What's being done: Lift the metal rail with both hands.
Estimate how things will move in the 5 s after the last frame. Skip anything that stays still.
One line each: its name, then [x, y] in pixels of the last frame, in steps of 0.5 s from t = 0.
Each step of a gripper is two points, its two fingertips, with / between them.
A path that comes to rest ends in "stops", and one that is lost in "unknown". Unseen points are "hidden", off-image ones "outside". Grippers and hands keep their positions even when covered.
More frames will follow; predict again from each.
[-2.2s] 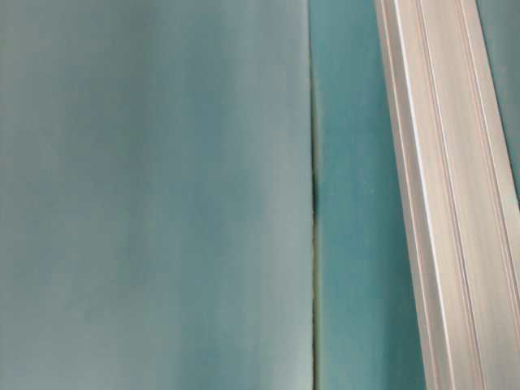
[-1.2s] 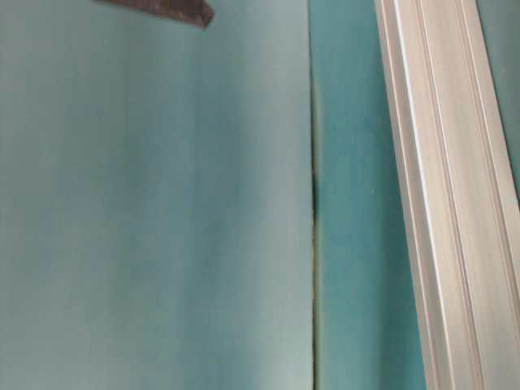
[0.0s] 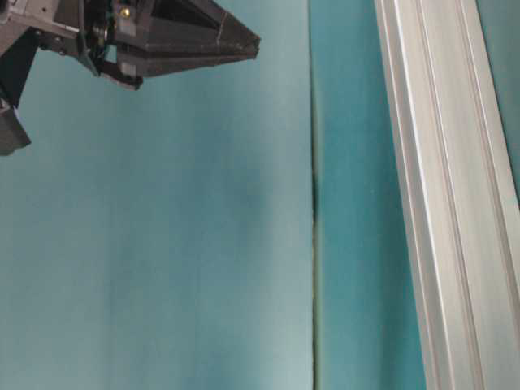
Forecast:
silver metal rail: [459, 197] [459, 197] [459, 197] [459, 197] [459, 197] [459, 197] [453, 197] [443, 195] [433, 194] [297, 197] [132, 201]
right gripper: [257, 55]/[260, 40] [286, 52]/[288, 41] [317, 49]/[318, 41] [362, 50]/[362, 44] [411, 44]/[431, 0] [428, 42]/[451, 0] [427, 38]/[451, 0] [414, 35]/[438, 0] [400, 32]/[425, 0] [284, 33]/[301, 0] [144, 36]/[153, 0]

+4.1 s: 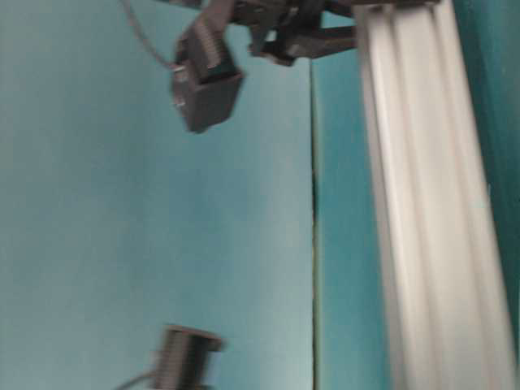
silver metal rail: [431, 193] [267, 197] [103, 202] [0, 212] [0, 205] [0, 202] [31, 201] [107, 199] [245, 190] [332, 195] [395, 201]
right gripper: [398, 31]/[422, 0] [258, 34]/[274, 0] [119, 36]/[127, 0] [16, 28]/[20, 0] outside outside outside outside outside outside [394, 0]/[415, 0]
left gripper: outside outside outside outside outside outside outside outside [280, 388]/[297, 388] [310, 388]/[327, 388] outside

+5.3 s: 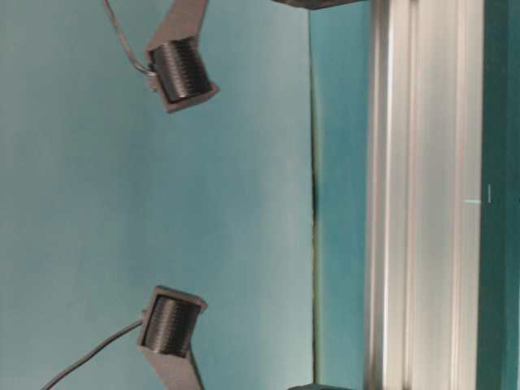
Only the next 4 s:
silver metal rail: [424, 200] [443, 198] [461, 197] stops
right gripper: [422, 0]/[443, 0] [437, 0]/[459, 0] [451, 0]/[475, 0] [453, 0]/[477, 0] [453, 0]/[478, 0] [453, 0]/[478, 0] [452, 0]/[476, 0] [417, 12]/[437, 0] [263, 47]/[272, 35]
left gripper: [427, 388]/[447, 388] [441, 388]/[463, 388] [455, 388]/[479, 388] [455, 388]/[479, 388] [455, 388]/[479, 388] [452, 384]/[488, 388] [443, 372]/[492, 388] [390, 369]/[423, 384] outside

